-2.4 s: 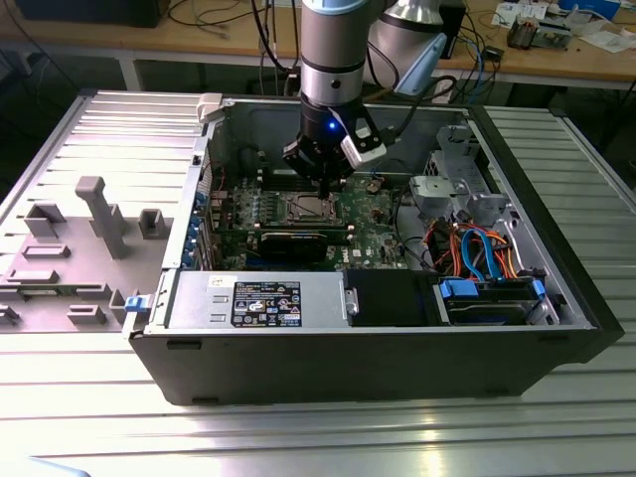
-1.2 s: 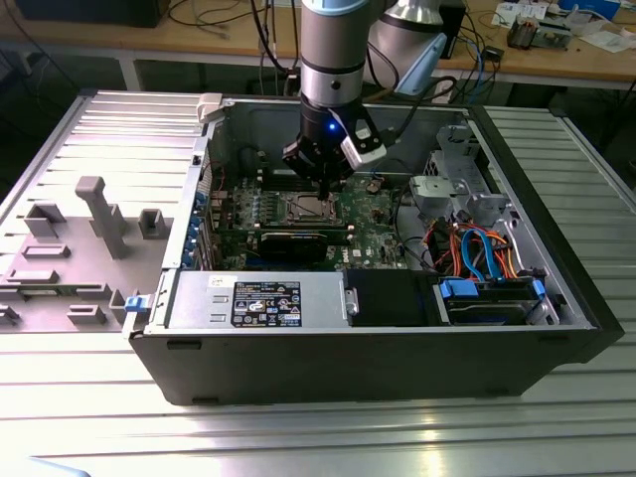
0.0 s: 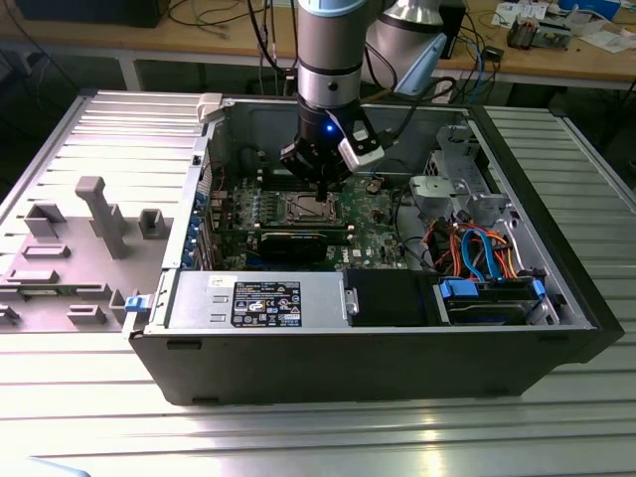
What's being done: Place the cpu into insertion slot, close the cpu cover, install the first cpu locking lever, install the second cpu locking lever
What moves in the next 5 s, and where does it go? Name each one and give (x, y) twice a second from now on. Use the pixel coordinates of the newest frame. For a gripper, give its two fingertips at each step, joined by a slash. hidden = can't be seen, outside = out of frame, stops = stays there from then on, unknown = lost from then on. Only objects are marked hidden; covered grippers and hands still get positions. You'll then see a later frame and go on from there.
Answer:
gripper: (321, 197)/(321, 197) (321, 205)/(321, 205) (321, 205)/(321, 205) (322, 206)/(321, 206) (322, 210)/(321, 210) (322, 210)/(321, 210) (322, 210)/(321, 210) (322, 210)/(321, 210) (321, 209)/(321, 209) (320, 211)/(319, 211) (314, 212)/(314, 212)

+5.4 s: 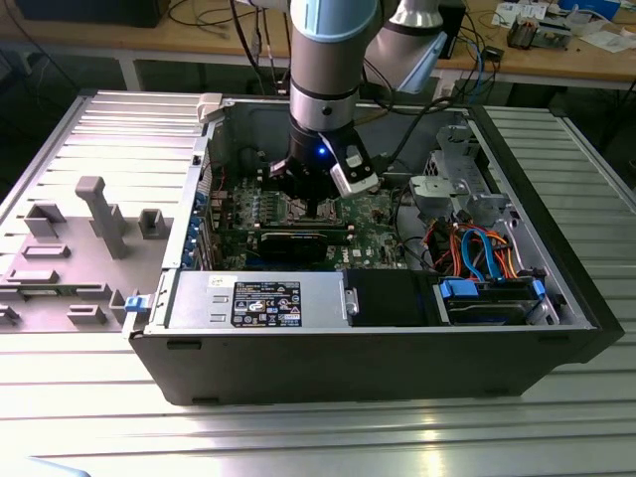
gripper: (310, 213)/(310, 213) (298, 216)/(298, 216) (294, 218)/(294, 218) (294, 219)/(293, 219) (293, 218)/(293, 218) (293, 218)/(293, 218) (293, 219)/(292, 219) (291, 219)/(290, 219) stops

